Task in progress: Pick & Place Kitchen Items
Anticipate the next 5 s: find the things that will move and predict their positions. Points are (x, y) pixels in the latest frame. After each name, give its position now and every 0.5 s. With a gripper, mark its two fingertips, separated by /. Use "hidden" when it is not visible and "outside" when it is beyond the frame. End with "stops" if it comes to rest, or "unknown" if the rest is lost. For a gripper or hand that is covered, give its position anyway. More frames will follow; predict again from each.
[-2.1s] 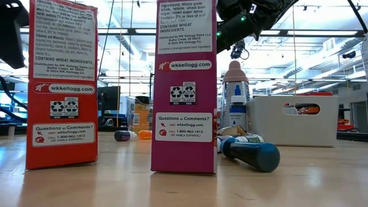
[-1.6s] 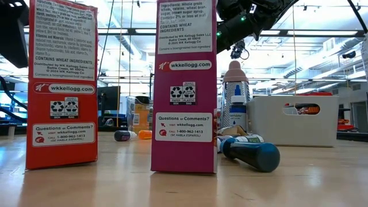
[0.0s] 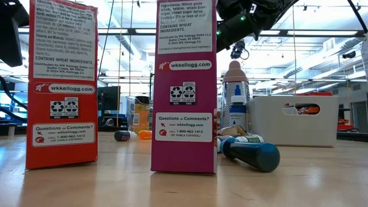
robot's left gripper: (15, 64)/outside (19, 51)/outside (40, 32)/outside (33, 8)/outside (22, 1)/outside (5, 17)/outside outside outside outside outside outside
robot's right gripper: (168, 61)/(177, 67) (163, 30)/(173, 39) (165, 39)/(174, 44) (164, 38)/(173, 43) (153, 15)/(162, 26) outside/(156, 6) outside/(158, 12) (150, 1)/(158, 15) (150, 1)/(158, 15) (151, 5)/(158, 18) (151, 5)/(158, 19)

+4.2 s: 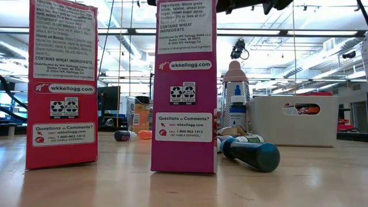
red Froot Loops cereal box: (62, 84) (62, 84) (62, 84) (62, 84) (62, 84) (64, 85) (67, 89) (68, 89) stops
small brown carton: hidden hidden hidden hidden hidden (37, 27) (140, 24) hidden hidden hidden hidden
robot's left gripper: outside outside outside outside outside (59, 15)/outside (151, 26)/(152, 19) (174, 81)/(176, 80) (176, 104)/(178, 106) (176, 110)/(178, 113) (177, 109)/(177, 113)
robot's right gripper: (151, 1)/(158, 16) (151, 5)/(158, 19) (151, 5)/(158, 19) (151, 5)/(158, 19) (151, 5)/(158, 19) (167, 12)/(173, 23) (192, 9)/(194, 23) (204, 38)/(209, 45) (206, 41)/(211, 47) stops

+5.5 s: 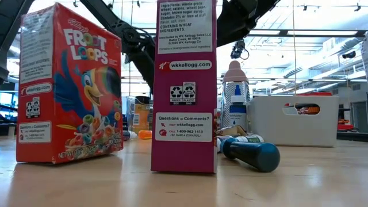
blue food coloring bottle: (237, 113) (237, 113) (237, 113) (237, 113) (240, 114) (246, 115) stops
white plastic bin: (293, 121) (293, 121) (293, 121) (293, 121) (295, 121) (302, 121) stops
clear container with orange label: (164, 115) (164, 115) (164, 115) (164, 115) (164, 115) (164, 115) (168, 115) (174, 115) (178, 115) stops
robot's left gripper: (172, 102)/(175, 110) (168, 43)/(173, 45) (149, 14)/(146, 5) (143, 29)/(135, 18) (144, 24)/(137, 13) (144, 24)/(137, 13) (144, 25)/(137, 15) (143, 28)/(136, 19) (143, 28)/(136, 19) (143, 30)/(135, 21) (142, 31)/(135, 22)
robot's right gripper: (206, 41)/(211, 47) (205, 39)/(211, 47) (204, 33)/(207, 44) (204, 39)/(207, 51) (191, 89)/(195, 93) (205, 120)/(205, 121) (184, 90)/(183, 93) (189, 124)/(186, 126) (199, 125)/(193, 126) (195, 140)/(190, 137) (190, 144)/(189, 143)

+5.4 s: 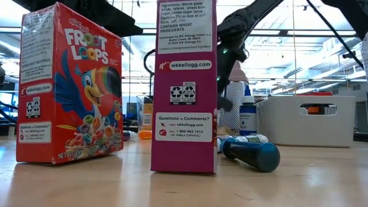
robot's right gripper: (190, 136)/(190, 136) (177, 67)/(177, 67) (173, 70)/(173, 70) (168, 96)/(169, 96) (169, 95)/(172, 92) (172, 79)/(176, 75) (173, 58)/(177, 56) (192, 65)/(192, 68) (225, 82)/(225, 83) (239, 99)/(238, 99) (249, 112)/(247, 111)

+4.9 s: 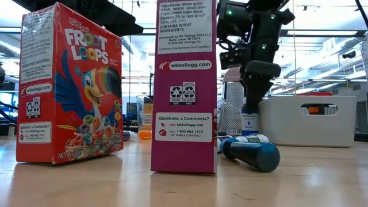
blue food coloring bottle: (250, 116) (250, 116) (240, 77) (266, 55) (297, 96) (294, 116) stops
robot's left gripper: (143, 30)/(135, 20) (143, 30)/(135, 20) (143, 30)/(135, 19) (142, 31)/(136, 17) (142, 31)/(136, 16) (142, 31)/(136, 16) (142, 31)/(136, 16) (126, 65)/(120, 58) (94, 92)/(87, 84) (81, 99)/(75, 94) (91, 92)/(88, 89)
robot's right gripper: (248, 112)/(247, 110) (249, 112)/(247, 112) (236, 76)/(235, 79) (266, 45)/(267, 49) (294, 99)/(296, 99) (293, 112)/(295, 110) (251, 73)/(256, 76) (212, 41)/(218, 47) (209, 55)/(215, 59) stops

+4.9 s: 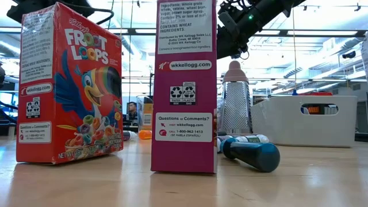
orange food coloring bottle: hidden (122, 84) (144, 55) (149, 57) (154, 58) (153, 63) (151, 67) (173, 62) (202, 55) (228, 54) (247, 81)
robot's left gripper: (88, 94)/(85, 91) (121, 66)/(119, 62) (137, 42)/(136, 38) (142, 54)/(141, 50) (146, 46)/(146, 42) (145, 51)/(145, 48) stops
robot's right gripper: (207, 54)/(213, 59) (203, 55)/(209, 61) (152, 37)/(155, 48) (138, 51)/(142, 58) (143, 64)/(147, 69) (142, 62)/(147, 66) (144, 63)/(146, 67) (145, 64)/(148, 69) (169, 72)/(173, 75) (227, 56)/(232, 57) (247, 94)/(253, 94)

